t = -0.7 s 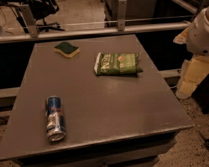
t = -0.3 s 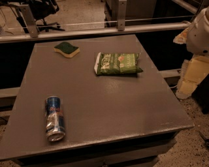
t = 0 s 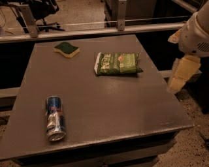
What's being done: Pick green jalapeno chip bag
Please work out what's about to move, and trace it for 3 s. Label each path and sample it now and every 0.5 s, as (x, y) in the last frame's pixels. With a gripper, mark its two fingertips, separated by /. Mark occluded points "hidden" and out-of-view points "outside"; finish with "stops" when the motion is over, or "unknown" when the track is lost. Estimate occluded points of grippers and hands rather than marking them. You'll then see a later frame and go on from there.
green jalapeno chip bag: (118, 64) (118, 64) (118, 64) (118, 64) (118, 62) (119, 58) (120, 52)
robot gripper: (171, 91)/(169, 40) (145, 82)/(150, 41) (131, 75)/(140, 40) (125, 72)/(134, 43) (123, 67)/(129, 49) (124, 60)/(126, 52) (126, 52)/(128, 45)

